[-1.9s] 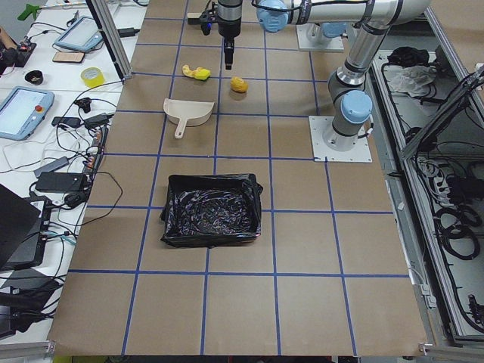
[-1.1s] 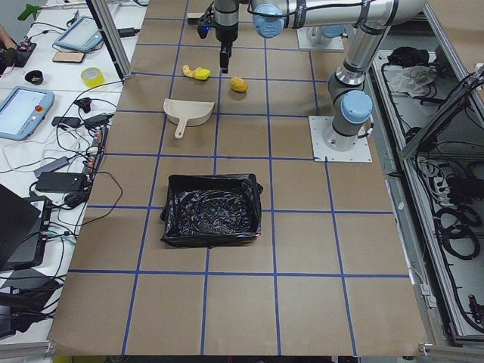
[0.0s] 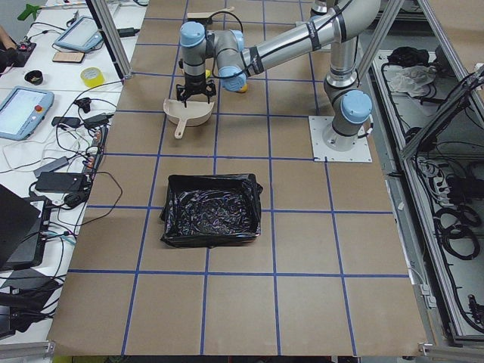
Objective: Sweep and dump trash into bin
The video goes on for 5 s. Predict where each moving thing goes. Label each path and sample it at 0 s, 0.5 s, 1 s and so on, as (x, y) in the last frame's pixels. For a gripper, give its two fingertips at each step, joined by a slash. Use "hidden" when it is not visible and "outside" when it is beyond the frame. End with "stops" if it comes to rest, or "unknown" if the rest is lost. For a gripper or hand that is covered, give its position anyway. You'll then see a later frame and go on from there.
hand brush with black bristles: (207, 16) (207, 16) (207, 16) (207, 16) (207, 16) (207, 15) (206, 14) (203, 24) (203, 39) (204, 50) (205, 58)
robot's left gripper: (187, 105)/(208, 102) (182, 115)/(202, 115) (175, 118)/(195, 119) (176, 121)/(195, 122) (177, 126)/(196, 127) (178, 129)/(197, 129) (180, 130)/(198, 128) (185, 129)/(194, 128) (191, 124)/(192, 124) (193, 118)/(195, 118) (195, 121)/(197, 120)
robot's right gripper: outside (224, 6)/outside (223, 10)/(221, 1) (224, 17)/(222, 8) (225, 18)/(223, 11) (225, 17)/(225, 15) (224, 15)/(224, 13) (221, 24)/(221, 22) (220, 41)/(221, 38) (225, 55)/(225, 53) (228, 65)/(229, 62)

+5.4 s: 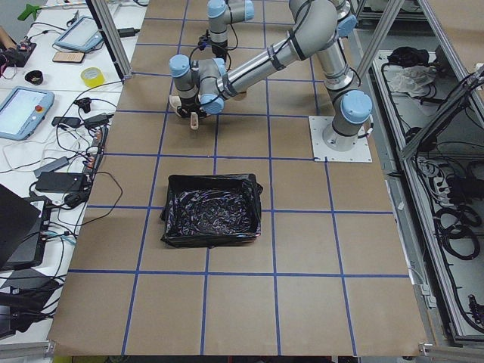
beige dustpan: (193, 107) (193, 107) (193, 107) (194, 107) (203, 109) (212, 111) (222, 111) (231, 110) stops
hand brush with black bristles: (206, 65) hidden hidden hidden hidden hidden (238, 61) (248, 66) (249, 76) (244, 84) (239, 86)
toy croissant: hidden hidden hidden (181, 101) (191, 103) (201, 105) (210, 106) (219, 105) stops
robot's left gripper: (195, 121)/(197, 121) (196, 121)/(197, 121) (195, 121)/(197, 121) (195, 121)/(197, 120) (198, 122)/(200, 122) (213, 126)/(215, 126) (228, 126)/(230, 126) (235, 124)/(237, 124) stops
robot's right gripper: (223, 76)/(224, 73) (218, 90)/(220, 88) (221, 105)/(223, 102) (224, 95)/(226, 92) (226, 75)/(228, 72) (243, 65)/(245, 62) (261, 67)/(262, 64) (266, 77)/(267, 74) (262, 88)/(263, 85) (258, 100)/(259, 97) (255, 104)/(257, 101)

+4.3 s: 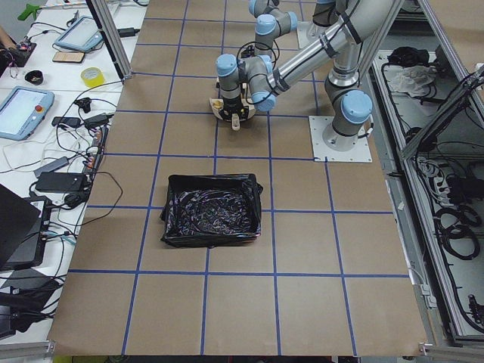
beige dustpan: (233, 110) (232, 109) (231, 109) (229, 107) (226, 106) (217, 122) (208, 141) (199, 161) (220, 201) (233, 226) (230, 223)
hand brush with black bristles: (247, 83) (241, 86) (235, 87) (225, 63) (214, 39) (210, 29) (209, 21) (207, 14) stops
toy croissant: (221, 104) (220, 104) (220, 103) (217, 102) (215, 101) (207, 119) (198, 141) (191, 163) (210, 201) (223, 225) hidden
yellow sponge: hidden hidden hidden hidden hidden hidden hidden (210, 157) (229, 193) (242, 215) (241, 213)
orange-yellow toy potato: hidden hidden hidden hidden hidden hidden hidden (196, 149) (217, 185) (230, 208) hidden
robot's left gripper: (235, 124)/(237, 124) (234, 124)/(236, 124) (232, 123)/(234, 123) (229, 120)/(231, 120) (227, 119)/(229, 119) (218, 122)/(220, 121) (208, 133)/(210, 133) (223, 177)/(225, 176) (249, 221)/(251, 219) (255, 238)/(258, 237) (243, 237)/(246, 236)
robot's right gripper: (259, 95)/(260, 92) (256, 105)/(257, 101) (254, 98)/(255, 95) (248, 73)/(249, 69) (232, 42)/(233, 39) (224, 21)/(224, 18) stops

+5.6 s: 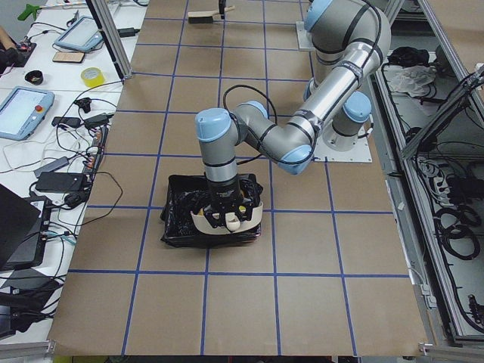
beige dustpan: (227, 219) (206, 170) (186, 122) (184, 115) (185, 111) stops
robot's left gripper: (229, 231)/(231, 230) (188, 181)/(191, 181) (179, 139)/(181, 140) (178, 128)/(180, 128) (177, 124)/(179, 124) (179, 127)/(181, 127) (180, 127)/(188, 127) (175, 114)/(193, 114) (177, 101)/(196, 100) (180, 87)/(201, 81) (195, 70)/(211, 59)
robot's right gripper: (224, 21)/(225, 12) (223, 21)/(225, 12) (222, 20)/(224, 11) (221, 20)/(224, 12) (221, 19)/(224, 11) (224, 6)/outside outside outside outside stops

